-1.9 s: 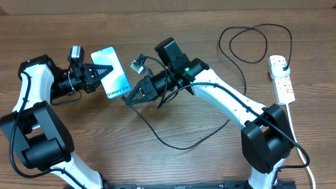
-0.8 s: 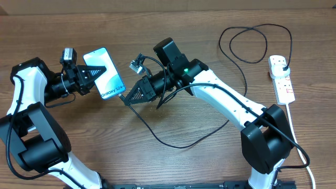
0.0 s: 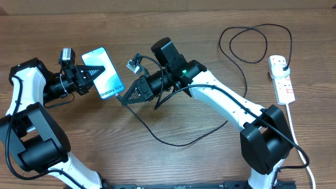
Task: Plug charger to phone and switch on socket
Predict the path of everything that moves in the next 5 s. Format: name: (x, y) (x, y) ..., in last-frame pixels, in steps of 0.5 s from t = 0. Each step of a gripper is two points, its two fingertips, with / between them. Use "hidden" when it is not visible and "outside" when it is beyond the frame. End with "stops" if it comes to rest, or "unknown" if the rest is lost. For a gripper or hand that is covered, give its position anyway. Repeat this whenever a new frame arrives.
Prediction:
Galaxy S24+ phone: (103, 73) (110, 70) (136, 61) (147, 52) (151, 45) (154, 41) (152, 40) (151, 40) (149, 39) (147, 37) (143, 35)
black charger cable plug: (119, 98) (129, 98) (143, 92) (157, 87) (154, 87) (152, 82) (157, 74) (157, 73) (154, 71) (153, 74) (171, 88)
robot's left gripper: (104, 68)/(104, 68) (111, 65)/(111, 65) (129, 61)/(129, 61) (151, 50)/(151, 50) (154, 41)/(154, 41) (156, 37)/(156, 37) (154, 37)/(154, 36) (153, 36)/(153, 36) (152, 35)/(152, 34) (150, 32)/(150, 32) (146, 32)/(146, 32)
robot's right gripper: (124, 103)/(124, 103) (133, 102)/(133, 102) (153, 96)/(153, 96) (159, 93)/(159, 93) (156, 94)/(156, 94) (155, 88)/(155, 88) (160, 80)/(160, 80) (160, 79)/(160, 79) (159, 74)/(159, 74) (147, 75)/(147, 75) (166, 88)/(166, 88)

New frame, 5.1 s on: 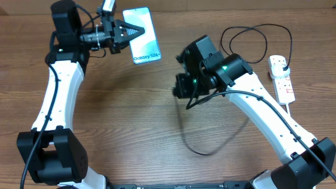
Galaxy S24+ phone: (142, 35) (135, 34) (135, 35) (135, 36) (135, 36) (135, 36) (135, 35) (137, 29) (152, 28) (163, 29) (168, 32)
black charger cable plug: (175, 91) (203, 101) (213, 116) (214, 119) (213, 120) (211, 121) (206, 118) (187, 109) (177, 100) (172, 92) (171, 88)
robot's left gripper: (142, 31)/(142, 30) (137, 30)/(137, 30) (137, 32)/(137, 31) (137, 31)/(137, 31) (137, 31)/(137, 31) (137, 31)/(137, 31) (137, 31)/(137, 31) (138, 25)/(139, 25) (163, 19)/(163, 19) (170, 27)/(170, 27) (172, 30)/(172, 30)
robot's right gripper: (176, 94)/(176, 94) (210, 111)/(210, 111) (217, 122)/(217, 122) (215, 123)/(217, 123) (214, 126)/(215, 126) (211, 126)/(214, 126) (211, 125)/(211, 125) (187, 113)/(188, 113) (170, 104)/(170, 103) (171, 94)/(171, 94) (171, 91)/(171, 91)

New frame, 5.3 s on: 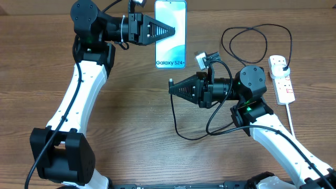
black charger cable plug: (171, 86) (171, 82) (175, 77) stops
robot's right gripper: (171, 89)/(171, 89) (170, 85)/(170, 85) (175, 80)/(175, 80) stops

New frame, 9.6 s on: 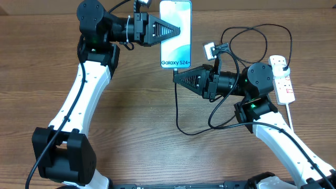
Galaxy S24+ phone: (175, 34) (175, 33) (175, 33) (176, 34) (176, 34) (178, 44) (177, 58) (177, 72) (184, 66) (184, 66) (186, 69)
black charger cable plug: (176, 75) (176, 73) (175, 72) (176, 72) (177, 71) (173, 82) (173, 94) (174, 104) (179, 100) stops
robot's left gripper: (179, 32)/(179, 32) (179, 31)/(179, 31) (179, 31)/(179, 31) (179, 31)/(179, 31) (180, 31)/(180, 31) (181, 42)/(181, 42) (179, 57)/(179, 57) (182, 68)/(182, 67) (186, 64)/(186, 64) (187, 63)/(187, 63) (171, 55)/(176, 50)
robot's right gripper: (175, 77)/(175, 77) (175, 75)/(175, 75) (175, 74)/(175, 74) (176, 74)/(176, 74) (177, 74)/(177, 74) (182, 77)/(184, 74) (181, 92)/(185, 91) (181, 95)/(187, 91) (183, 86)/(183, 82) stops

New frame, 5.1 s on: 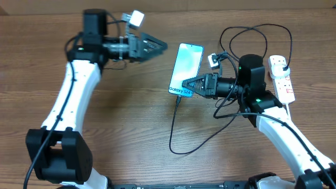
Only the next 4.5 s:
Galaxy S24+ phone: (186, 70) (184, 82) (170, 93) (167, 93) stops
black charger cable plug: (178, 100) (177, 104) (165, 115) (164, 115) (162, 115) (165, 117) stops
robot's left gripper: (162, 51)/(166, 45) (122, 48)/(132, 35) (91, 51)/(110, 37) (88, 51)/(108, 37) stops
robot's right gripper: (184, 85)/(184, 85) (182, 93)/(182, 93) (169, 104)/(169, 104) (164, 106)/(165, 106) (161, 102)/(167, 104) (169, 93)/(183, 106) (208, 62)/(233, 69) (283, 63)/(306, 80) (308, 74)/(325, 95) (303, 76)/(319, 96)

